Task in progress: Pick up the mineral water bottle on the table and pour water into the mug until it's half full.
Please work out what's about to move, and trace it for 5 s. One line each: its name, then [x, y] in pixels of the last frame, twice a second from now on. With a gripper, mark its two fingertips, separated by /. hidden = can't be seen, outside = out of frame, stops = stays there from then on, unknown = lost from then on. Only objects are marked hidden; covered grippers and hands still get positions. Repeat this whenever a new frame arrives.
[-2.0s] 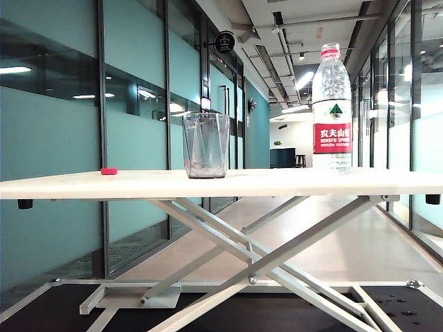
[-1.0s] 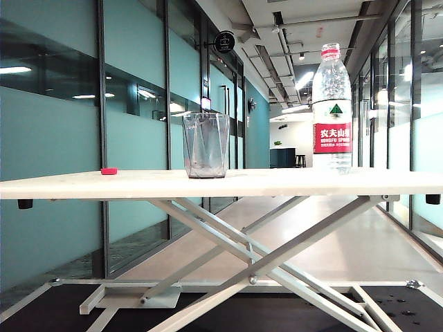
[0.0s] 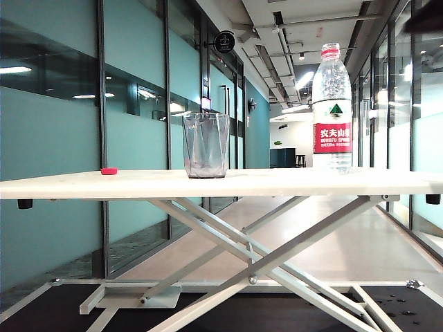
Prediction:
clear water bottle with red label: [332, 112] [332, 112] [332, 112] [332, 112] [335, 112] [322, 112] [311, 114] [300, 118] [290, 122] [291, 111] [292, 104]
robot's right gripper: [407, 19]/outside [341, 88]/[379, 98] [318, 129]/[351, 135] [312, 132]/[344, 137] [321, 134]/[334, 135] [311, 133]/[323, 131] [294, 141]/[305, 134] [282, 143]/[290, 130] [298, 143]/[304, 128] [301, 122]/[304, 107] [305, 118]/[306, 101]

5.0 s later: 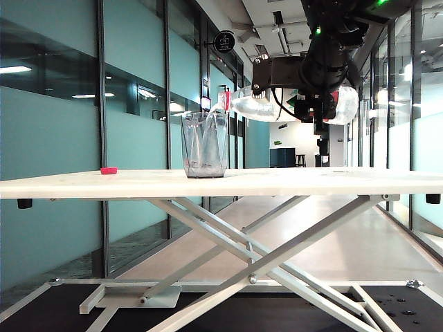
clear water bottle with red label: [292, 104] [293, 98] [292, 94] [291, 92] [292, 90] [291, 85] [276, 79] [274, 85] [271, 106] [273, 111] [271, 111]
robot's right gripper: [305, 117]/[306, 101] [307, 110]/[306, 93] [307, 105]/[305, 88] [307, 103]/[305, 85] [307, 101]/[304, 84] [301, 101]/[304, 84] [268, 100]/[282, 95] [256, 113]/[270, 115] [259, 130]/[272, 133] [245, 130]/[277, 136] [255, 115]/[289, 121]

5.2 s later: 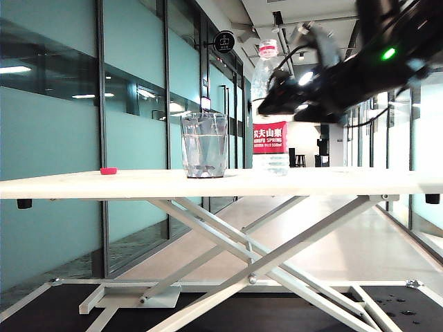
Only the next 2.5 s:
robot's right gripper: [261, 110]/[297, 117] [357, 28]/[360, 29] outside outside outside outside

